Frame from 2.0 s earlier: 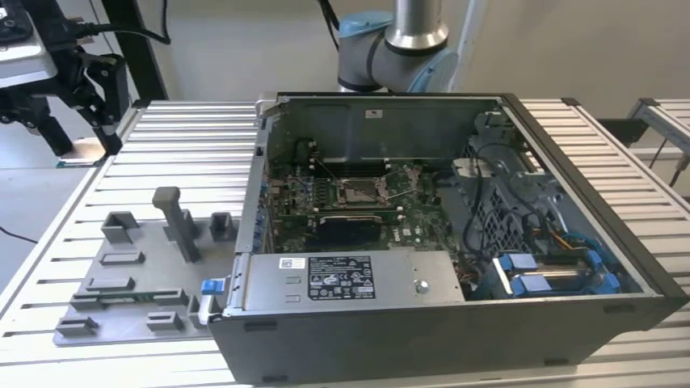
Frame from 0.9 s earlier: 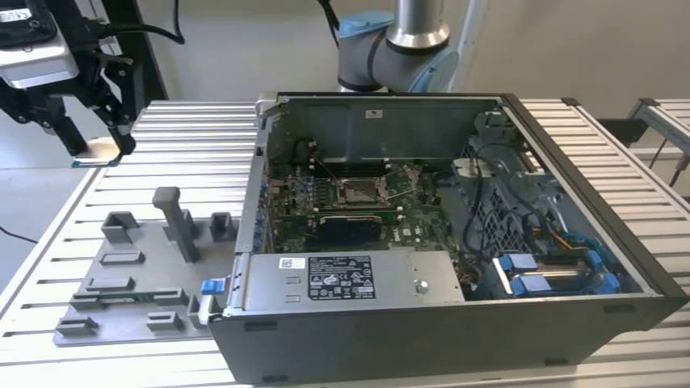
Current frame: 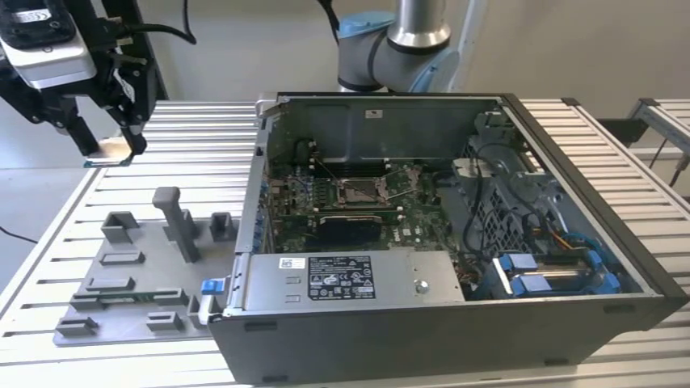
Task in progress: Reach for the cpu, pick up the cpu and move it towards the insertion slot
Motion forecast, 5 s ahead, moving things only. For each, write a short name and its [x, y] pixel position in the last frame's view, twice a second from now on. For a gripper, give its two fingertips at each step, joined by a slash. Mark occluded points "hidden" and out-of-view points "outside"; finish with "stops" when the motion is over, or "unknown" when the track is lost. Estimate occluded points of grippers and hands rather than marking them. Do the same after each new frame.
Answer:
square metallic CPU chip: [111, 152] [119, 151] [128, 151] [139, 151] [149, 151] [160, 150] [170, 150] [181, 150] [193, 150] [205, 150] [218, 149]
black two-finger gripper: [93, 153]/[139, 152] [100, 153]/[147, 152] [109, 153]/[156, 152] [119, 153]/[166, 151] [130, 152]/[176, 151] [140, 152]/[186, 151] [150, 152]/[196, 151] [161, 152]/[207, 151] [172, 151]/[218, 151] [184, 151]/[230, 151] [197, 151]/[243, 150]

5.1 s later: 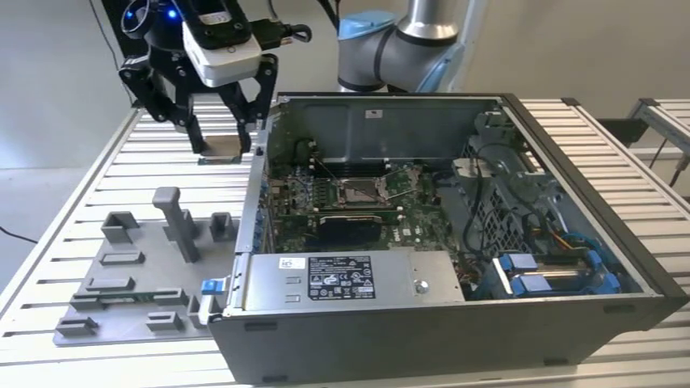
square metallic CPU chip: [221, 149] [239, 148] [256, 148] [275, 147] [295, 146] [315, 145] [336, 144] [354, 142] [371, 141] [389, 140] [388, 139]
black two-finger gripper: [199, 151]/[246, 150] [217, 151]/[263, 149] [234, 150]/[280, 149] [252, 150]/[297, 149] [273, 149]/[318, 148] [294, 148]/[338, 147] [314, 148]/[358, 147] [332, 147]/[376, 146] [350, 145]/[393, 144] [368, 144]/[410, 143] [367, 143]/[408, 142]

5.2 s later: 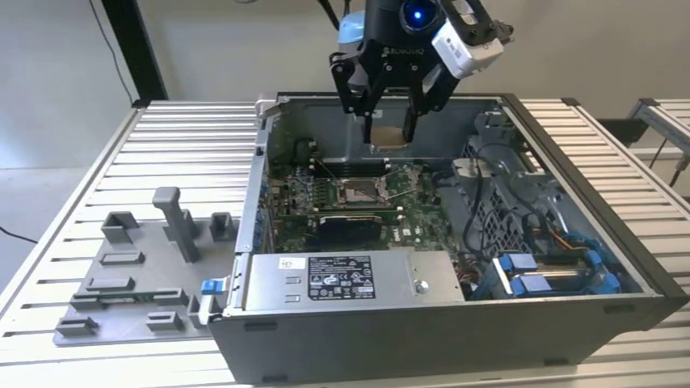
square metallic CPU chip: [387, 139] [385, 138] [383, 136] [380, 134] [378, 133] [375, 131] [373, 129] [371, 127] [369, 124] stops
black two-finger gripper: [367, 142]/[408, 141] [365, 141]/[404, 141] [363, 140]/[401, 139] [361, 139]/[398, 138] [359, 136]/[396, 135] [357, 134]/[393, 133] [354, 132]/[390, 131] [353, 130]/[388, 129] [351, 128]/[385, 127] stops

